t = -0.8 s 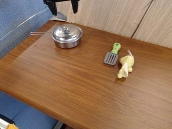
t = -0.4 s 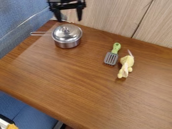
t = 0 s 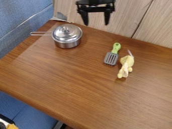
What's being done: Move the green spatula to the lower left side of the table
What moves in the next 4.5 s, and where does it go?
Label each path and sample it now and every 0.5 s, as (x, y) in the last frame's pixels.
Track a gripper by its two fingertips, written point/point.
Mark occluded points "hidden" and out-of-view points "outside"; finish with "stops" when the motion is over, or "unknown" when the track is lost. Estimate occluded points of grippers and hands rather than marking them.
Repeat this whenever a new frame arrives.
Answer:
green-handled spatula: (113, 55) (113, 55) (112, 55) (109, 50) (97, 41) (60, 37) (38, 52) (32, 64) (34, 66) (35, 66)
black robot gripper: (87, 26)/(106, 25) (102, 43)/(122, 45) (109, 50)/(122, 52) (108, 46)/(118, 48) (95, 37)/(107, 38) (59, 33)/(71, 34) (37, 48)/(49, 48) (30, 60)/(41, 60) (27, 60)/(43, 60) (25, 59)/(45, 59)

